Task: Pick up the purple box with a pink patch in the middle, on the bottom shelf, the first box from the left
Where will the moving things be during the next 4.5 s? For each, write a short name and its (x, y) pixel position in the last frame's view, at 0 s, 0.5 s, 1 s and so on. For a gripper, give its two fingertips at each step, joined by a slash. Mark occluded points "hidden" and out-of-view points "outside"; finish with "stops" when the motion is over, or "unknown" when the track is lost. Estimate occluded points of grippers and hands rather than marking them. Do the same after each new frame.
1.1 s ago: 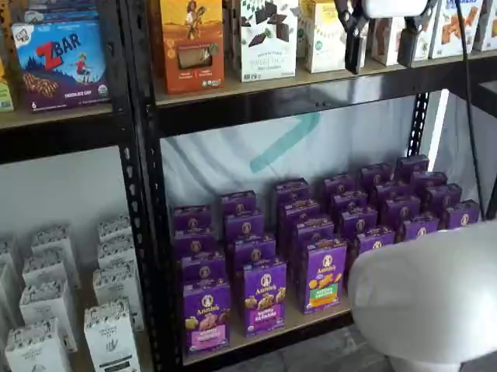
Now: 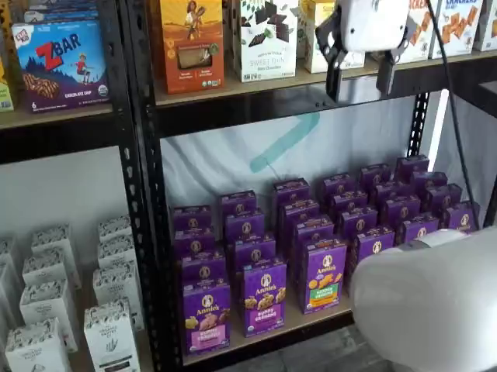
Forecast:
white gripper with black fingers: (335, 101)/(386, 95) (319, 140)/(368, 133) (307, 173)/(352, 166) (293, 216)/(337, 208) (278, 261)/(322, 252) (263, 296)/(305, 285) (246, 323)/(287, 312) (237, 328)/(275, 317) (233, 316)/(269, 306) (229, 305)/(262, 296)

